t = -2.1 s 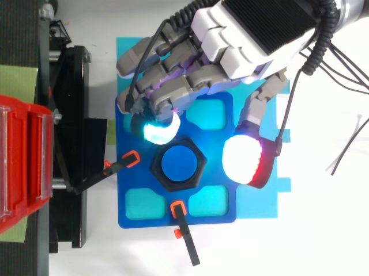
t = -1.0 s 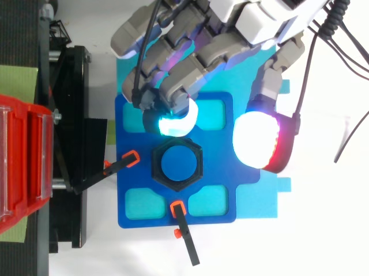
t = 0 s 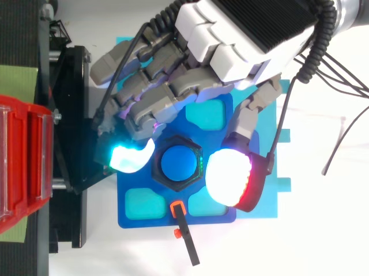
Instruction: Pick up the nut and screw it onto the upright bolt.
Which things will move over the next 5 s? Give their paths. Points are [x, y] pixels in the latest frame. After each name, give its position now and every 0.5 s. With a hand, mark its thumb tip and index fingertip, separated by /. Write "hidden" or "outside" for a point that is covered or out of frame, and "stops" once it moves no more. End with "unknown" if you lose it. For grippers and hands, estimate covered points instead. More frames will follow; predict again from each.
five-fingered robot hand: [226, 185]/[144, 140] [223, 207]/[138, 162] [223, 222]/[137, 180] [225, 222]/[142, 180] [227, 212]/[143, 169] [234, 203]/[144, 162] [224, 189]/[143, 148] [225, 179]/[146, 143] [231, 172]/[152, 134] [240, 159]/[162, 122] [249, 145]/[169, 110]

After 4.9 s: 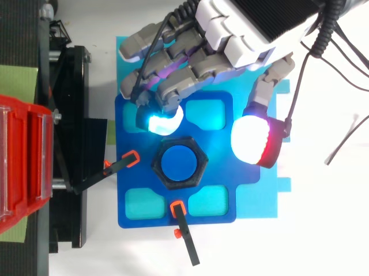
five-fingered robot hand: [248, 146]/[170, 111] [255, 143]/[166, 108] [236, 163]/[150, 124] [232, 165]/[152, 127] [234, 155]/[159, 119] [239, 147]/[167, 112] [248, 146]/[160, 108] [238, 168]/[149, 129] [231, 183]/[148, 144] [234, 176]/[152, 137] [237, 168]/[157, 129]

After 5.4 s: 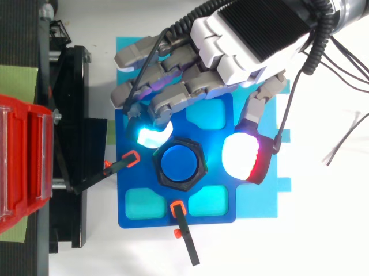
five-fingered robot hand: [239, 163]/[161, 124] [237, 168]/[158, 129] [236, 173]/[154, 134] [235, 178]/[151, 140] [236, 174]/[153, 136] [240, 163]/[160, 125] [243, 153]/[170, 118] [249, 150]/[171, 116] [255, 152]/[166, 115] [247, 165]/[155, 125] [240, 172]/[151, 132]

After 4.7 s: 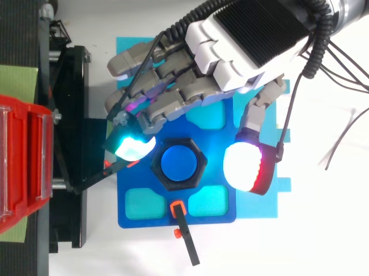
five-fingered robot hand: [240, 173]/[150, 132] [240, 171]/[151, 132] [242, 160]/[162, 124] [245, 148]/[172, 116] [251, 145]/[174, 113] [256, 149]/[163, 114] [246, 165]/[151, 128] [235, 175]/[147, 137] [233, 175]/[149, 137] [235, 165]/[156, 127] [238, 161]/[161, 124]

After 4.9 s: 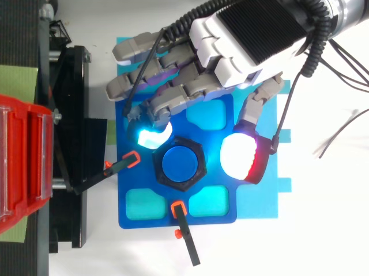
five-fingered robot hand: [237, 163]/[160, 125] [242, 154]/[166, 117] [249, 145]/[169, 108] [244, 154]/[153, 113] [220, 169]/[136, 129] [219, 174]/[142, 136] [222, 168]/[148, 133] [224, 161]/[152, 126] [227, 154]/[156, 121] [231, 151]/[157, 118] [232, 150]/[153, 115]

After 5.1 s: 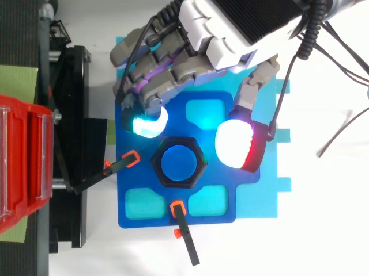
five-fingered robot hand: [232, 150]/[152, 114] [229, 163]/[141, 124] [216, 185]/[130, 148] [215, 188]/[133, 152] [217, 184]/[139, 153] [219, 181]/[142, 147] [222, 172]/[146, 138] [224, 163]/[150, 128] [226, 154]/[155, 121] stops

